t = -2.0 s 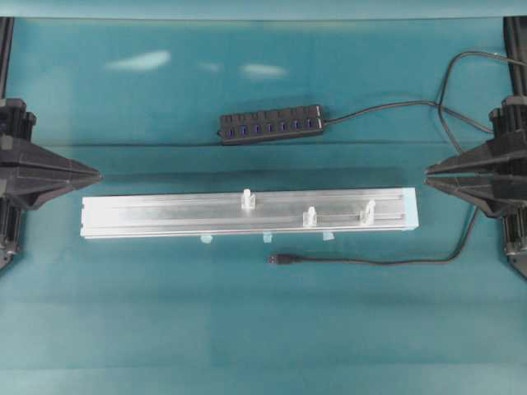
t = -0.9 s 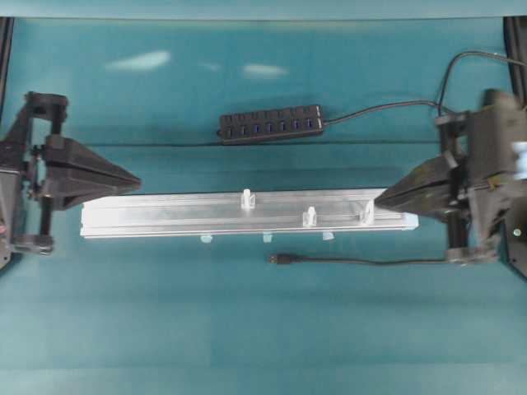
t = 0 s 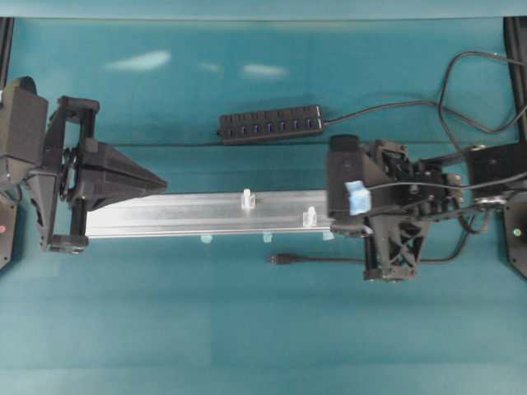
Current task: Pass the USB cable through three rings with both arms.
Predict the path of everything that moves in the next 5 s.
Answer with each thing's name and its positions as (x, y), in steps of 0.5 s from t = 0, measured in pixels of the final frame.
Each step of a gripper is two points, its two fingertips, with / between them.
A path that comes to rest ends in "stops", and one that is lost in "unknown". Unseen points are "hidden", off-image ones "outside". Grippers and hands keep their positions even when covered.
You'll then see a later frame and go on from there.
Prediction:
robot's right gripper: (334, 228)/(333, 226) (323, 269)/(319, 211) (316, 257)/(316, 256) (310, 263)/(311, 256) (303, 279)/(308, 239) (303, 286)/(306, 247) (308, 285)/(307, 246) (308, 285)/(306, 247) (308, 279)/(307, 253) (308, 272)/(308, 265) (306, 268)/(306, 267)

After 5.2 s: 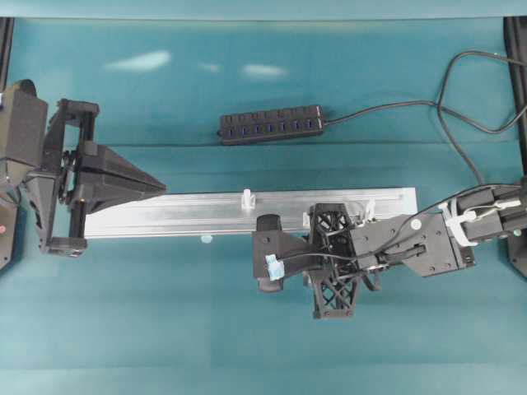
black USB cable: (451, 140) (449, 139) (446, 138) (451, 131) (462, 122) (473, 112) (476, 105) (473, 103) (470, 102) stops
robot's left gripper: (162, 187)/(161, 188) (162, 187)/(161, 189) (162, 186)/(162, 188) (162, 185)/(162, 187) (162, 183)/(162, 184) (163, 179)/(163, 180) (164, 171)/(164, 172) (169, 167)/(169, 168) stops
robot's right gripper: (306, 268)/(306, 267) (303, 268)/(303, 266) (300, 245)/(300, 243) (330, 203)/(330, 201) (379, 172)/(379, 169) (437, 167)/(437, 165) (453, 188)/(453, 186) (437, 204)/(437, 202) (418, 215)/(418, 213) (410, 217)/(410, 215) (406, 215)/(406, 213)

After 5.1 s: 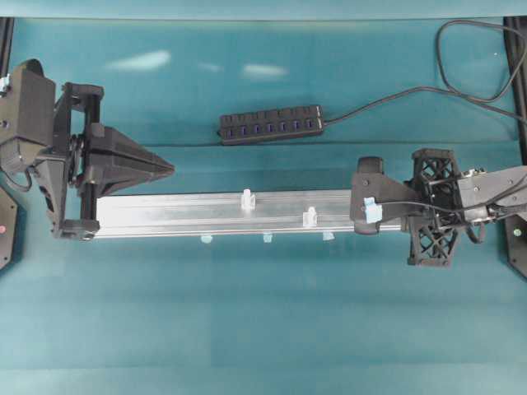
robot's left gripper: (171, 167)/(171, 168) (171, 167)/(171, 168) (178, 169)/(178, 170) (185, 165)/(185, 167) (230, 173)/(231, 174) (265, 152)/(270, 209) (312, 159)/(318, 213) (339, 195)/(342, 247) (364, 200)/(364, 251) (358, 195)/(359, 243) (362, 206)/(362, 235)
robot's right gripper: (405, 215)/(405, 214) (399, 217)/(399, 215) (385, 217)/(385, 215) (381, 218)/(381, 216) (380, 220)/(380, 218) stops

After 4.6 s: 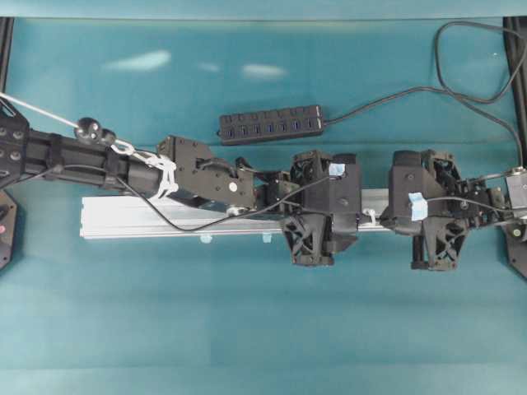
black USB cable: (462, 105) (462, 105) (462, 105) (462, 105) (461, 108) (458, 113) (454, 117) stops
robot's left gripper: (359, 196)/(360, 244) (362, 211)/(362, 229) (363, 215)/(362, 227) (362, 216)/(361, 228) (360, 217)/(359, 229) (359, 209)/(359, 222) (349, 210)/(348, 223) (344, 211)/(343, 224) (339, 206)/(340, 218) (339, 206)/(340, 219) (334, 207)/(335, 219)
robot's right gripper: (383, 223)/(383, 221) (383, 222)/(383, 221) (383, 223)/(383, 221) (383, 223)/(383, 221) (386, 244)/(388, 198) (380, 240)/(384, 187) (357, 243)/(359, 195) (344, 240)/(348, 192) (344, 232)/(346, 200) (344, 217)/(345, 214) (344, 215)/(344, 213)

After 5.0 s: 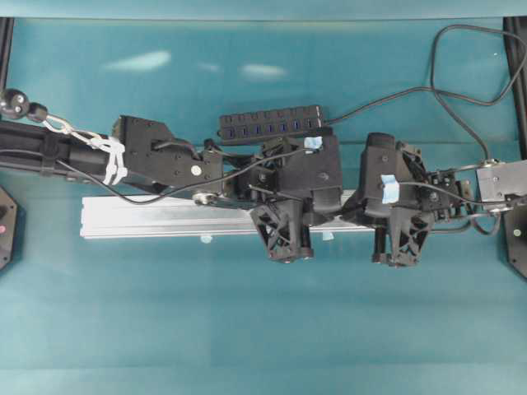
robot's left gripper: (334, 207)/(335, 219) (294, 181)/(299, 235) (259, 177)/(261, 232) (259, 175)/(257, 231) (243, 178)/(241, 233) (242, 179)/(241, 235) (242, 180)/(240, 236) (242, 180)/(241, 235) (267, 188)/(266, 241) (297, 194)/(297, 244) (298, 195)/(299, 237)
robot's right gripper: (344, 215)/(344, 213) (349, 212)/(349, 211) (353, 216)/(353, 215) (348, 222)/(348, 221) (343, 222)/(343, 221) (342, 216)/(343, 215) (326, 216)/(326, 215) (321, 219)/(321, 218) (314, 218)/(314, 217) stops

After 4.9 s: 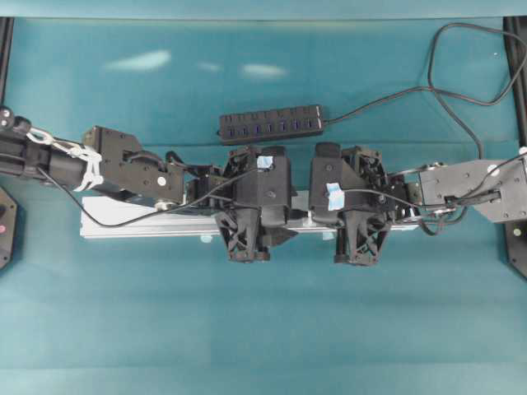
robot's left gripper: (298, 192)/(299, 239) (304, 214)/(304, 225) (300, 217)/(300, 228) (292, 215)/(292, 227) (283, 212)/(283, 224) (287, 211)/(287, 223) (287, 211)/(286, 223) (287, 212)/(286, 224) (285, 212)/(285, 224) (285, 203)/(285, 233) (263, 189)/(262, 243)
robot's right gripper: (312, 216)/(312, 215) (312, 217)/(312, 216) (315, 223)/(316, 215) (312, 245)/(318, 194) (300, 240)/(306, 186) (282, 244)/(287, 191) (283, 232)/(285, 207) (285, 221)/(285, 219) (285, 220)/(285, 219) (284, 220)/(285, 219) (282, 213)/(282, 212)

